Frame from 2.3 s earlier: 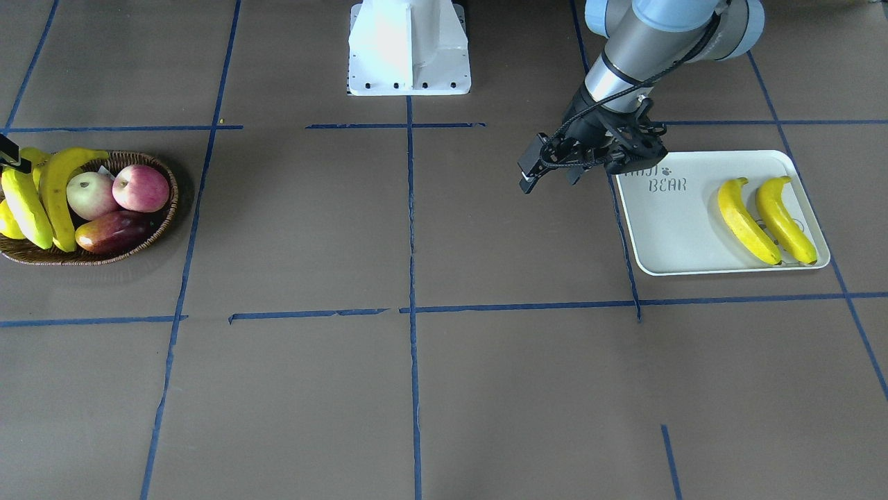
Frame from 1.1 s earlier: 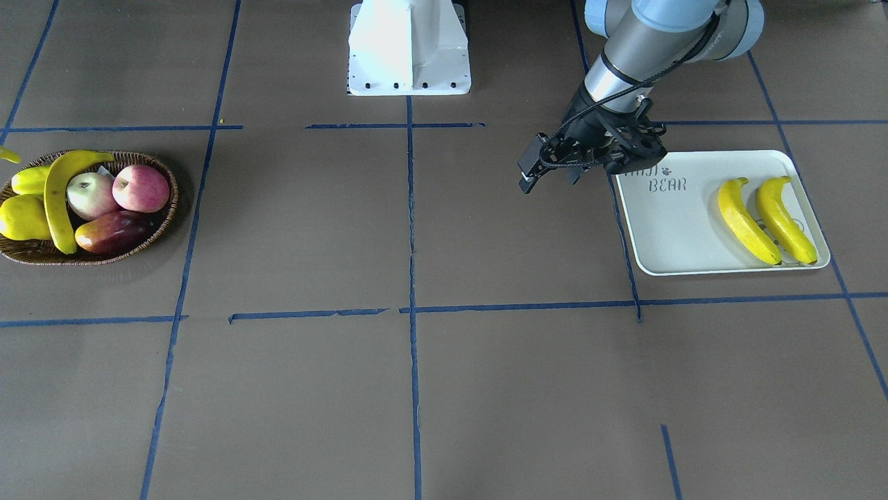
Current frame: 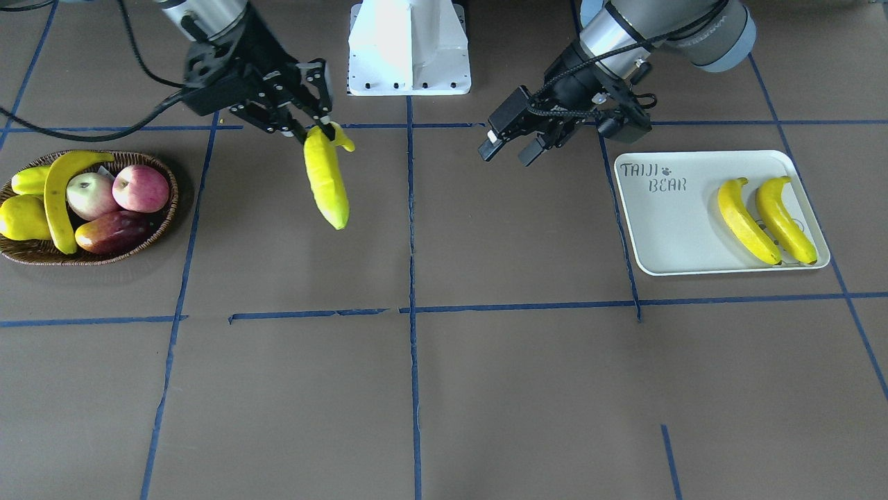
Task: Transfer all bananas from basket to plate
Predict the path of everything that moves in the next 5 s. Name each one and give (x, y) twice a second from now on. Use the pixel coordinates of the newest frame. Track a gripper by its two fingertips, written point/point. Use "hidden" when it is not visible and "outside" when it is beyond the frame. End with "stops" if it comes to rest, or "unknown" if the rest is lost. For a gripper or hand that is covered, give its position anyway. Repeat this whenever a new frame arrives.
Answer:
light yellow banana: (326, 174) (386, 142) (412, 126) (414, 120) (416, 114) (483, 142) (569, 178) (642, 200) (703, 208) (712, 221) (712, 225)
robot's left gripper: (521, 162)/(484, 157) (475, 144)/(439, 133) (437, 151)/(399, 140) (424, 155)/(397, 146) (414, 148)/(399, 143) (423, 157)/(409, 153) (526, 211)/(512, 213) (680, 245)/(666, 249) (725, 242)/(710, 248) (738, 231)/(701, 246) (713, 204)/(671, 215)
robot's right gripper: (334, 135)/(314, 143) (405, 102)/(386, 111) (421, 86)/(402, 96) (421, 84)/(403, 94) (424, 80)/(400, 93) (429, 54)/(381, 83) (400, 31)/(352, 64) (356, 48)/(307, 77) (329, 80)/(278, 101) (294, 102)/(241, 116) (192, 115)/(135, 126)

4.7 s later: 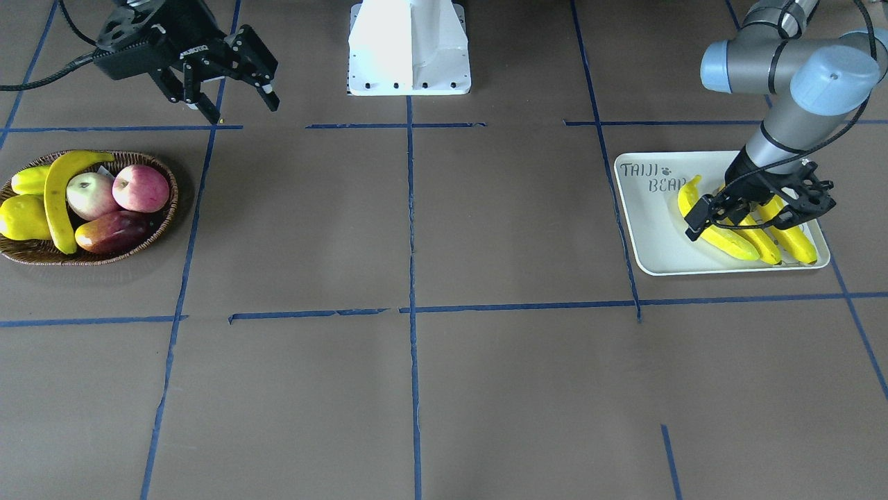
golden yellow banana: (61, 193) (61, 193) (61, 193) (61, 193) (61, 193) (61, 193) (60, 193) (48, 192) (35, 200) (78, 218) (242, 223)
robot's left gripper: (732, 223)/(692, 238) (702, 198)/(659, 209) (664, 187)/(619, 198) (654, 183)/(609, 193) (651, 182)/(606, 192) (650, 182)/(605, 192) (650, 182)/(605, 193) (651, 183)/(606, 194) (647, 183)/(602, 193) (633, 181)/(587, 190) (609, 178)/(563, 185)
robot's right gripper: (274, 108)/(220, 120) (155, 113)/(97, 124) (75, 118)/(27, 120) (52, 159)/(30, 151) (61, 157)/(39, 147) (78, 162)/(53, 151) (82, 172)/(61, 162) (80, 168)/(69, 164) (36, 165)/(25, 167) (92, 199)/(77, 207) (247, 209)/(226, 216)

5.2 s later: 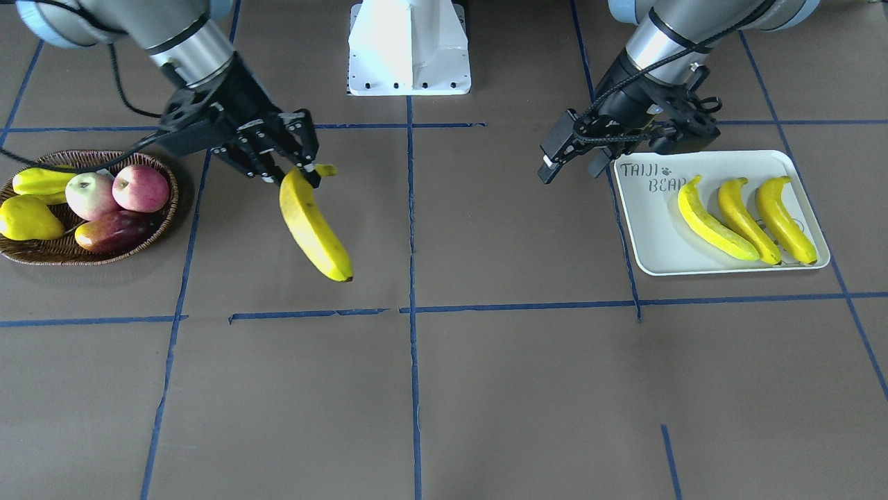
golden yellow banana: (312, 225) (372, 188) (414, 161) (417, 158) (420, 155) (477, 170) (551, 191) (627, 208) (701, 213) (689, 215) (677, 217)
robot's left gripper: (591, 175)/(547, 180) (538, 179)/(500, 180) (476, 167)/(438, 165) (436, 162)/(397, 162) (418, 167)/(398, 166) (418, 172)/(405, 172) (491, 201)/(477, 203) (628, 226)/(613, 228) (700, 227)/(686, 231) (678, 219)/(664, 223) (683, 212)/(651, 222)
robot's right gripper: (313, 185)/(290, 192) (393, 143)/(369, 151) (411, 127)/(388, 136) (417, 122)/(394, 132) (418, 118)/(394, 129) (429, 97)/(377, 121) (404, 77)/(349, 102) (319, 107)/(259, 125) (208, 145)/(142, 163) (150, 160)/(82, 179) (99, 167)/(29, 184)

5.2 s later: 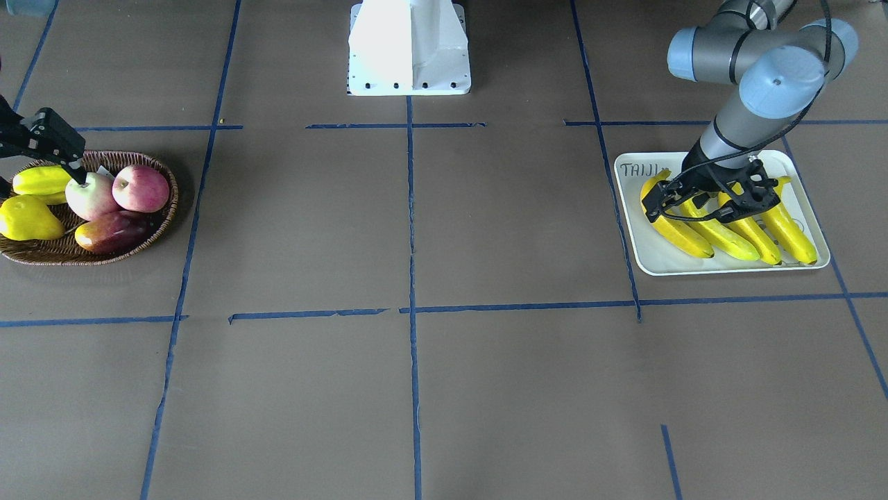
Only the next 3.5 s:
robot's left gripper: (694, 206)/(651, 218) (810, 184)/(753, 190) outside outside outside outside stops
robot's right gripper: (83, 180)/(14, 193) outside outside outside outside outside outside outside

